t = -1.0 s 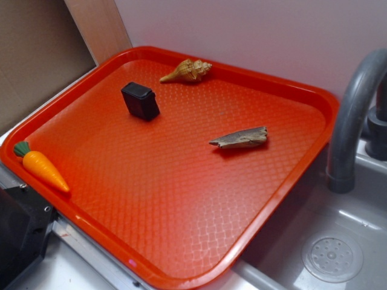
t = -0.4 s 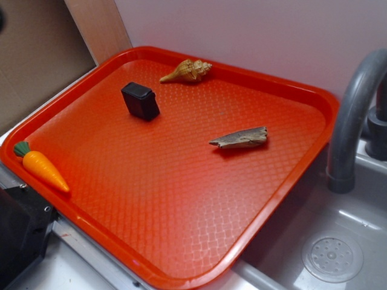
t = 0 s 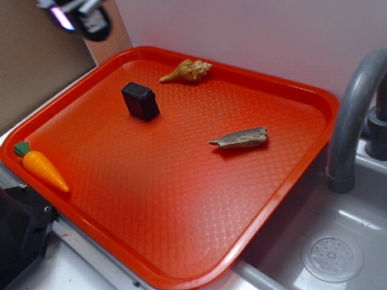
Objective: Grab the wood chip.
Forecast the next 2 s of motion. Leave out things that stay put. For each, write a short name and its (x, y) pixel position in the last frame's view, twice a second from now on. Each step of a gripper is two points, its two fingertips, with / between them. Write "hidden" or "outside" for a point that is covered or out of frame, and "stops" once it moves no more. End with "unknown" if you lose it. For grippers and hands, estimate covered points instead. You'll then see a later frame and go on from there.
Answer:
wood chip: (242, 138) (242, 138) (242, 138) (241, 139) (231, 142)
robot's right gripper: (82, 27)/(103, 31) (174, 62)/(196, 77) (211, 115)/(233, 141) (231, 129)/(253, 157) (231, 136)/(245, 153)

